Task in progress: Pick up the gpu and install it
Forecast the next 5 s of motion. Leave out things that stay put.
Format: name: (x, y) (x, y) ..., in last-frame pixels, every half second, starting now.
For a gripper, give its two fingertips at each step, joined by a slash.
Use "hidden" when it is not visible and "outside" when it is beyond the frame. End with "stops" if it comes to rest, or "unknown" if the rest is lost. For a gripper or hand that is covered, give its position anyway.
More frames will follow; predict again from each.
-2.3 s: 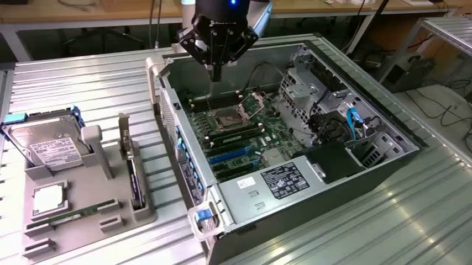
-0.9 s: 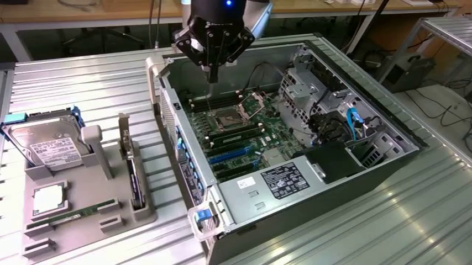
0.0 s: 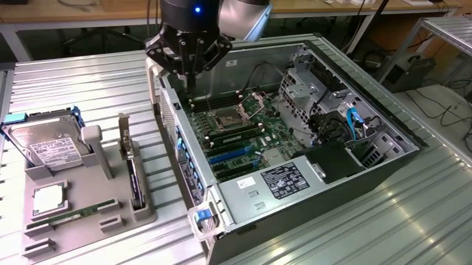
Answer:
gripper: (191, 89)/(190, 89) (176, 95)/(176, 95) (162, 101)/(162, 101) (149, 106)/(148, 106) (139, 113)/(138, 113) (131, 121)/(131, 121) (124, 131)/(124, 132) (124, 133)/(123, 133) (124, 133)/(123, 133) (124, 133)/(123, 133) (131, 131)/(117, 134)

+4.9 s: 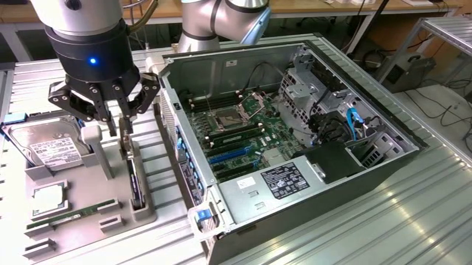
gripper: (131, 131)/(117, 134) (131, 133)/(117, 135) (134, 137)/(116, 140) (135, 141)/(117, 144) (136, 145)/(119, 148) (138, 150)/(121, 154) (139, 155)/(122, 159) (140, 160)/(123, 164) (141, 164)/(125, 167) (142, 167)/(126, 171) (142, 168)/(126, 172)

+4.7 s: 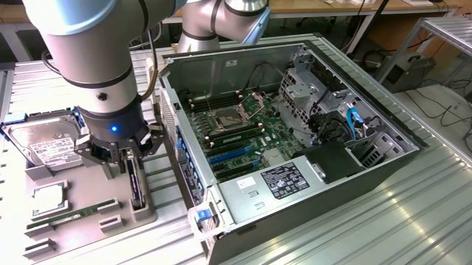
graphics card with black fan: (132, 172) (132, 172) (132, 172) (132, 172) (132, 172) (132, 170) (131, 169) (129, 162) (126, 152) (124, 142) (126, 132)
gripper: (142, 168)/(126, 172) (141, 168)/(126, 172) (141, 169)/(125, 172) (141, 169)/(125, 172) (140, 169)/(125, 173) (137, 169)/(128, 172) (136, 165)/(126, 168) (134, 157)/(124, 160) (130, 146)/(120, 149) (129, 137)/(118, 140) (129, 125)/(118, 128)

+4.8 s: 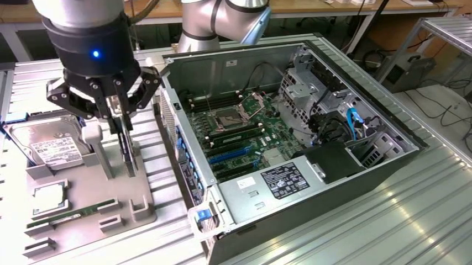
graphics card with black fan: (122, 135) (131, 127) (139, 119) (148, 111) (156, 103) (169, 96) (184, 93) (198, 91) (213, 89) (228, 88) (242, 88)
gripper: (129, 129)/(117, 132) (131, 116)/(119, 119) (139, 103)/(127, 105) (148, 96)/(136, 98) (159, 90)/(147, 93) (171, 86)/(159, 88) (185, 82)/(174, 84) (202, 79)/(191, 81) (216, 76)/(206, 78) (232, 74)/(222, 76) (244, 76)/(236, 77)

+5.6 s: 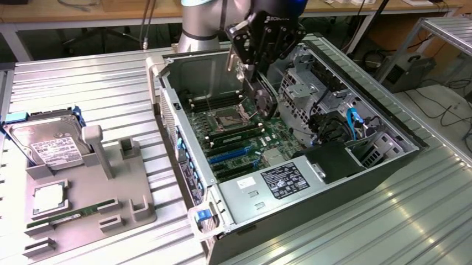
graphics card with black fan: (257, 88) (261, 89) (266, 90) (270, 91) stops
gripper: (259, 78)/(251, 79) (269, 81)/(261, 82) (273, 84)/(266, 85) (278, 85)/(271, 87) stops

